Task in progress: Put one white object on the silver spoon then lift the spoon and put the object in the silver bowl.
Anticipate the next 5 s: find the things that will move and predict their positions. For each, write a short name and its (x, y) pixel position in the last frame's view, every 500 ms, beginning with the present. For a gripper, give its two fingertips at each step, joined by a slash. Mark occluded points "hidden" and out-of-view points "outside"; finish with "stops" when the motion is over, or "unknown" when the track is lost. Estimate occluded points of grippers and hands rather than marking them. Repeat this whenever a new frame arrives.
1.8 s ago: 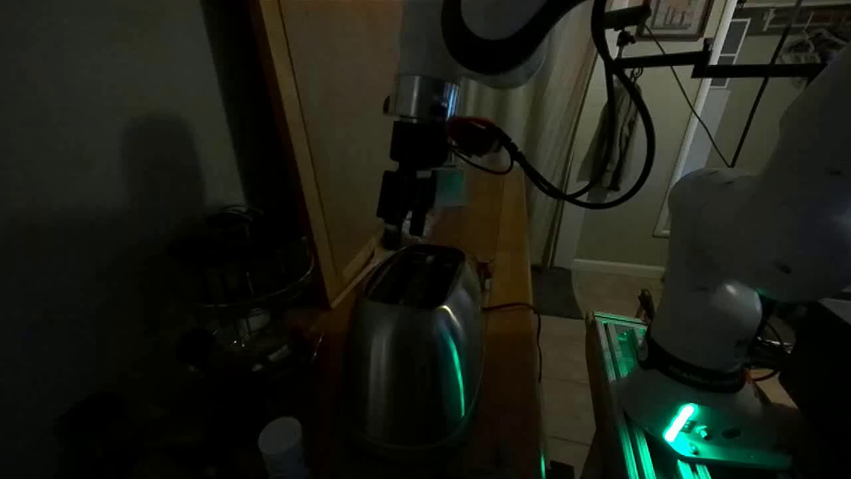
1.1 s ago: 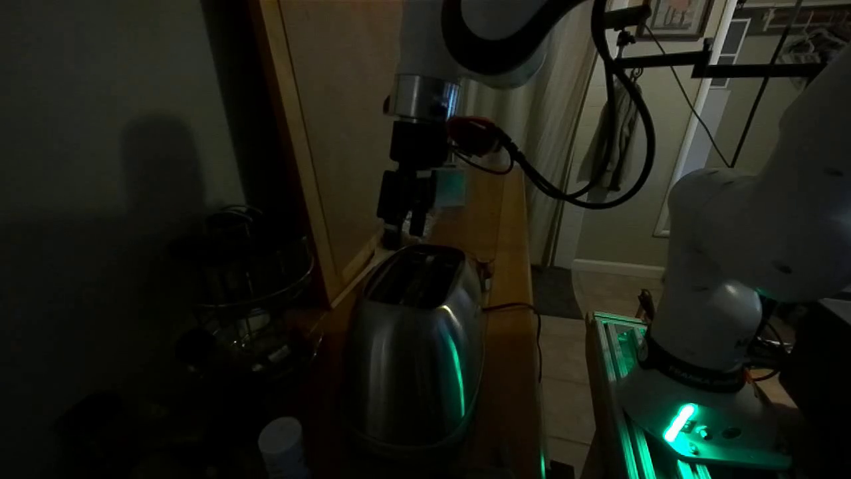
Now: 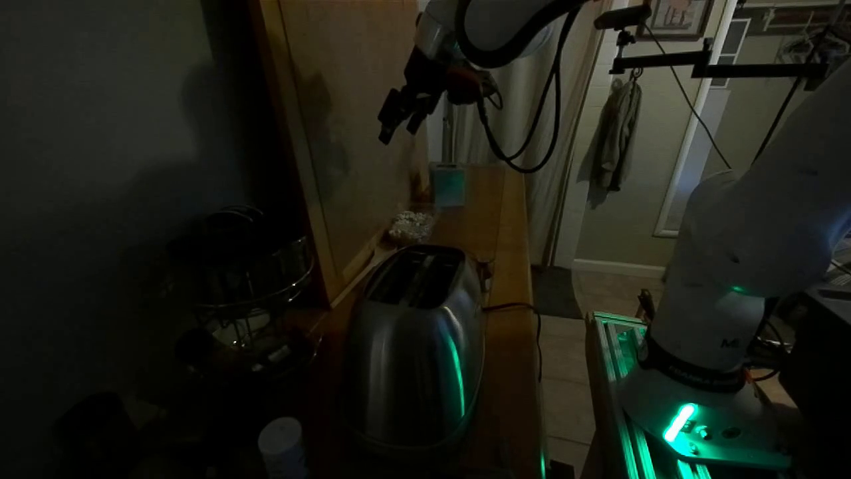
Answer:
gripper: (409, 131)/(383, 140) (420, 130)/(396, 140) (438, 142)/(424, 156) (437, 147)/(425, 161) (443, 175)/(432, 186) (433, 191)/(423, 201) (421, 199)/(410, 209) (416, 209)/(408, 216) (416, 216)/(413, 219) (414, 216)/(414, 217) (416, 210)/(416, 210)

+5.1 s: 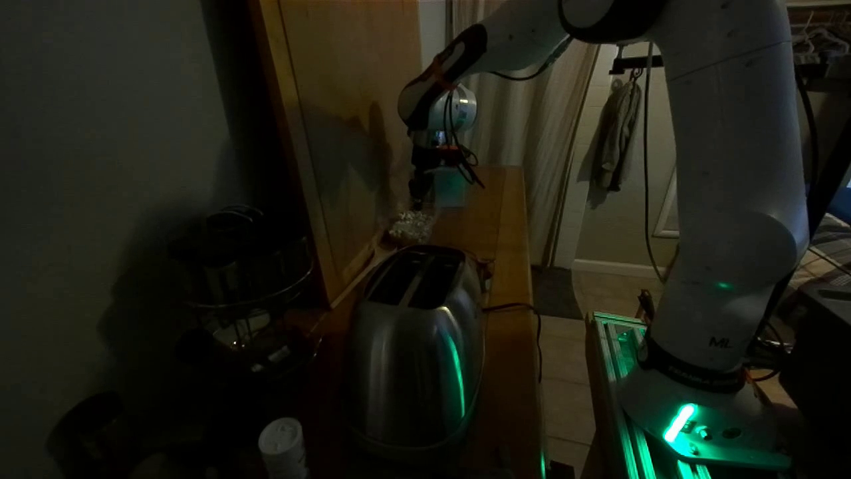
small white object: (416, 209) (448, 210) (473, 225) (486, 243) (485, 249) (482, 252) stops
gripper: (418, 208)/(417, 209) (449, 205)/(449, 206) (474, 223)/(474, 223) (490, 242)/(490, 242) (485, 251)/(485, 251) (482, 250)/(482, 250) (484, 255)/(484, 255) (483, 254)/(483, 254) (485, 254)/(484, 254) (491, 253)/(480, 255) (484, 244)/(464, 248)

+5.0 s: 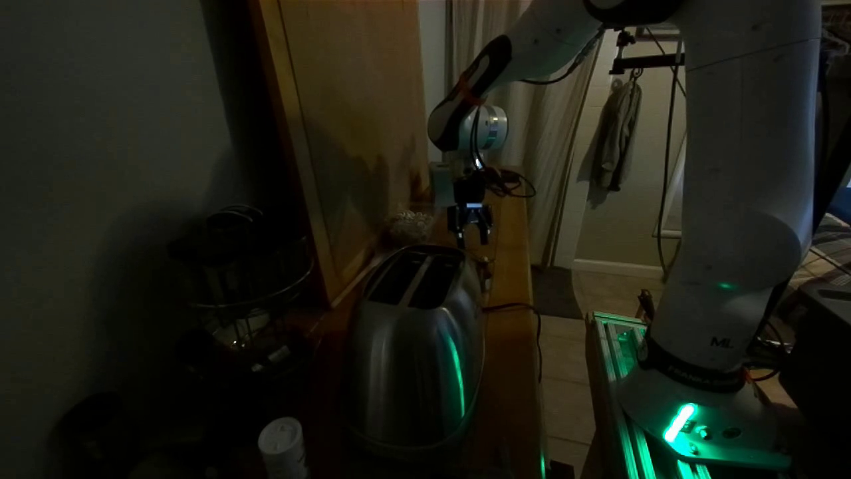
silver spoon: (471, 257) (471, 257) (471, 257) (471, 257) (477, 254) (472, 252) (463, 244) (454, 236) (452, 236) stops
small white object: (484, 258) (484, 258) (484, 258) (484, 258) (491, 255) (486, 255) (477, 248) (469, 240) (467, 239) (461, 242) hidden
gripper: (484, 244)/(464, 248) (476, 244)/(459, 248) (479, 248)/(462, 252) (478, 250)/(469, 252) (475, 251)/(473, 251) (471, 251)/(469, 251) (460, 245)/(458, 246) (450, 234)/(448, 234) (449, 234)/(447, 234) (446, 233)/(444, 233) (448, 240)/(445, 241)

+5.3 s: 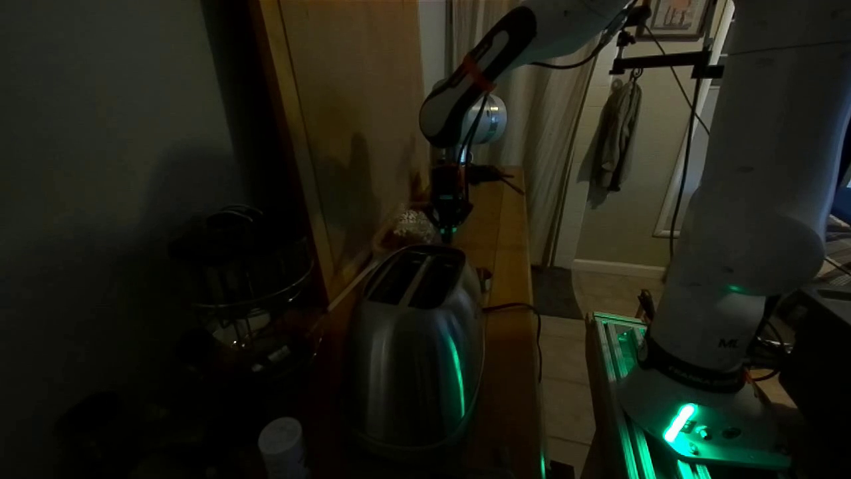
silver spoon: (448, 242) hidden hidden hidden hidden hidden hidden hidden (404, 244) (394, 243) (389, 239)
gripper: (448, 241)/(446, 241) (454, 244)/(452, 244) (457, 250)/(454, 250) (454, 247)/(452, 247) (452, 250)/(449, 250) (439, 251)/(436, 251) (418, 241)/(416, 241) (415, 241)/(413, 241) (406, 244)/(403, 244) (396, 244)/(393, 243) (389, 238)/(387, 238)

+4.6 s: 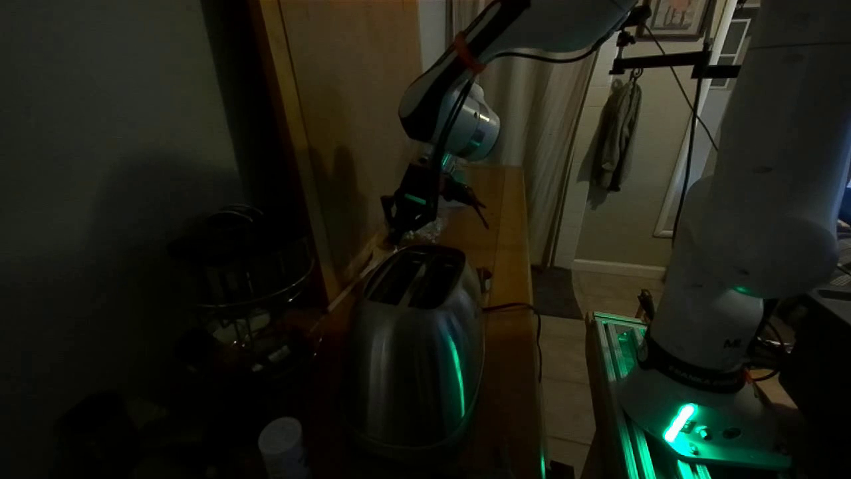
silver spoon: (392, 242) (388, 238) (387, 235) (386, 232) (385, 230) (385, 228) (386, 228) (387, 227) (387, 226) (389, 226) (400, 227)
gripper: (394, 243)/(391, 242) (389, 239)/(387, 238) (388, 237)/(386, 236) (389, 238)/(387, 238) (389, 237)/(388, 236) (387, 231)/(386, 230) (388, 231)/(387, 230) (389, 231)/(388, 230) (388, 229)/(386, 229) (388, 228)/(386, 228) (396, 220)/(394, 219)

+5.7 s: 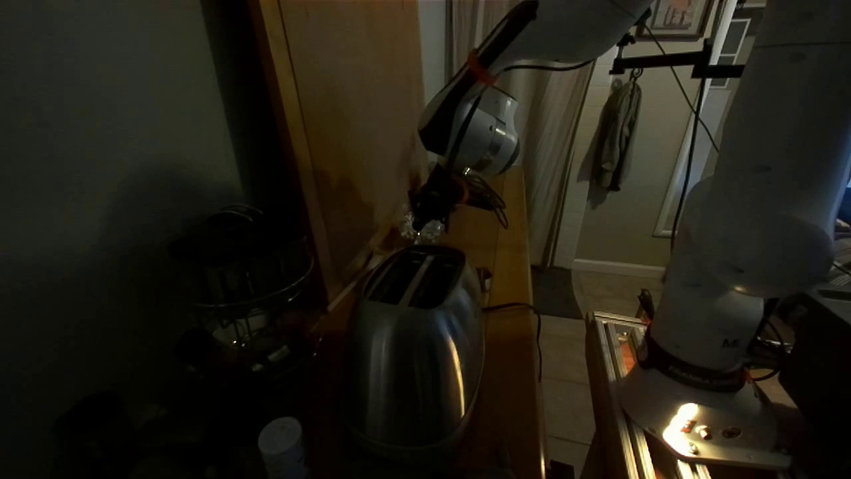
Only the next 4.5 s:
silver spoon: (415, 228) (415, 227) (424, 223) (438, 218) (452, 213) (463, 222) (469, 233) (469, 241) (468, 246) (466, 252)
gripper: (416, 228)/(414, 227) (415, 227)/(413, 227) (415, 218)/(413, 217) (433, 209)/(431, 209) (452, 209)/(449, 209) (464, 218)/(461, 218) (470, 229)/(467, 229) (470, 242)/(468, 242) (467, 247)/(465, 247) (468, 249)/(461, 247)

